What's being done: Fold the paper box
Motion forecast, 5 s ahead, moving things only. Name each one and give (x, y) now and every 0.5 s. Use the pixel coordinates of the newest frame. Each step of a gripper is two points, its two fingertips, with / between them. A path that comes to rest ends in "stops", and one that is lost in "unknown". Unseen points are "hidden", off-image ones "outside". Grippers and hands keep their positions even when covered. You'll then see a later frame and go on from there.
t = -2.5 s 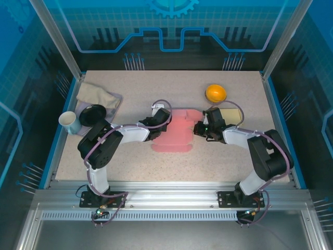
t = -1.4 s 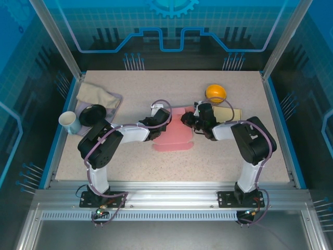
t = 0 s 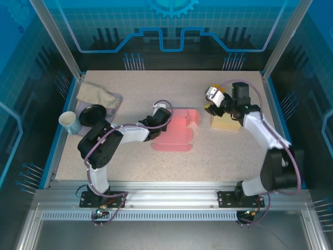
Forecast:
robot's right gripper: (205, 106)/(210, 99) (202, 120)/(203, 113) (196, 122)/(196, 115) (192, 124)/(192, 117) (188, 119)/(190, 114) (182, 116)/(186, 112) (182, 118)/(186, 115) (187, 114)/(191, 111) (188, 112)/(194, 110) (180, 115)/(189, 112) (187, 106)/(197, 104)

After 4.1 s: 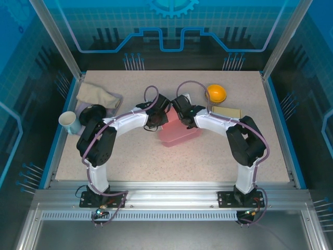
robot's left gripper: (159, 122)/(160, 121) (157, 124)/(158, 124) (157, 120)/(157, 120) (160, 115)/(160, 115) (160, 116)/(161, 116) (161, 117)/(161, 117) (157, 118)/(164, 121) (147, 123)/(156, 126) (156, 120)/(163, 123) (159, 118)/(165, 120) (162, 118)/(162, 118)
robot's right gripper: (187, 113)/(193, 111) (179, 115)/(188, 111) (186, 104)/(196, 102) (183, 109)/(191, 109) (186, 113)/(194, 113) (188, 115)/(196, 116) (189, 115)/(195, 116) (189, 115)/(195, 116) (189, 115)/(195, 116) stops

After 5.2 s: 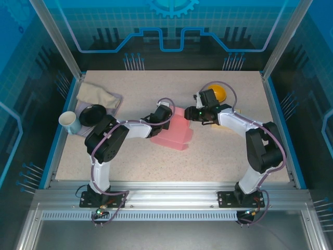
pink paper box: (172, 128) (172, 128) (173, 128) (172, 126) (171, 122) stops
robot's left gripper: (161, 117)/(162, 117) (156, 119)/(162, 119) (150, 123)/(158, 125) (158, 113)/(165, 115) (155, 110)/(156, 110) (156, 113)/(156, 113) (157, 114)/(158, 114) (150, 118)/(158, 121) (140, 120)/(148, 121) (156, 114)/(163, 117) (157, 111)/(158, 111)
robot's right gripper: (186, 115)/(193, 116) (186, 115)/(192, 116) (186, 115)/(192, 116) (185, 116)/(191, 116) (186, 120)/(192, 120) (184, 117)/(192, 117) (182, 110)/(190, 110) stops

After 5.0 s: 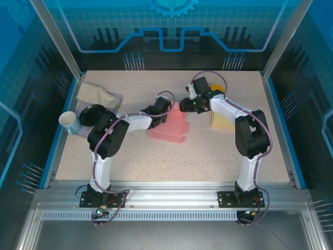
pink paper box: (169, 122) (165, 141) (166, 152) (166, 151) (166, 150) (170, 145) (172, 144) (174, 143) (176, 141) (179, 136) (183, 131)
robot's left gripper: (157, 111)/(158, 111) (151, 129)/(152, 130) (162, 136)/(162, 136) (157, 133)/(163, 137) (150, 135)/(158, 138) (157, 130)/(162, 132) (161, 129)/(162, 130) (160, 130)/(164, 132) (160, 125)/(167, 129) (168, 121)/(173, 124) (171, 117)/(171, 117)
robot's right gripper: (181, 109)/(189, 108) (181, 117)/(190, 116) (179, 133)/(186, 128) (179, 137)/(186, 133) (178, 137)/(184, 133) (176, 137)/(182, 134) (179, 133)/(186, 130) (186, 125)/(196, 122) (192, 131)/(202, 129) (194, 129)/(200, 130) (193, 126)/(200, 127)

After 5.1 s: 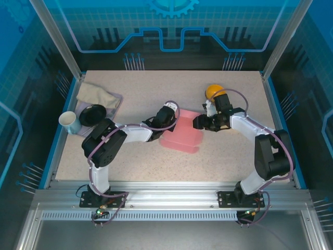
pink paper box: (183, 131) (178, 136) (176, 140) (176, 140) (175, 137) (174, 134) (173, 132) (172, 134) (173, 130) (169, 119) (169, 116)
robot's left gripper: (170, 117)/(170, 117) (166, 123)/(166, 124) (167, 125)/(167, 125) (160, 124)/(167, 128) (169, 120)/(171, 122) (170, 116)/(171, 116) (168, 116)/(171, 117) (160, 118)/(168, 122) (154, 123)/(163, 127) (135, 139)/(149, 135) (130, 126)/(143, 119)
robot's right gripper: (194, 126)/(201, 127) (195, 120)/(203, 121) (195, 124)/(199, 125) (195, 124)/(198, 125) (193, 124)/(196, 125) (196, 121)/(198, 122) (196, 120)/(199, 120) (195, 121)/(197, 121) (196, 121)/(199, 121) (197, 125)/(200, 125) (194, 126)/(198, 127)

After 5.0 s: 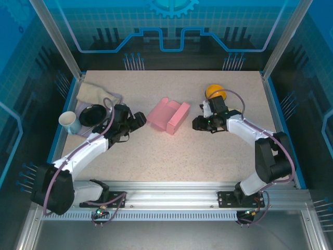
pink paper box: (169, 116) (169, 116) (169, 116) (173, 115) (184, 123) (182, 124) (181, 125) (181, 126) (180, 127) (180, 128) (179, 130)
robot's left gripper: (129, 126)/(143, 119) (130, 125)/(143, 119) (130, 125)/(143, 119) (130, 125)/(144, 120) (131, 126)/(145, 122) (138, 128)/(152, 127) (135, 133)/(149, 132) (142, 127)/(154, 130) (148, 122)/(158, 127) (155, 119)/(164, 125) (160, 120)/(168, 126)
robot's right gripper: (194, 126)/(198, 126) (185, 108)/(185, 108) (183, 112)/(183, 112) (189, 120)/(189, 120) (190, 133)/(192, 133) (185, 119)/(185, 106) (181, 106)/(176, 96) (182, 109)/(182, 108) stops

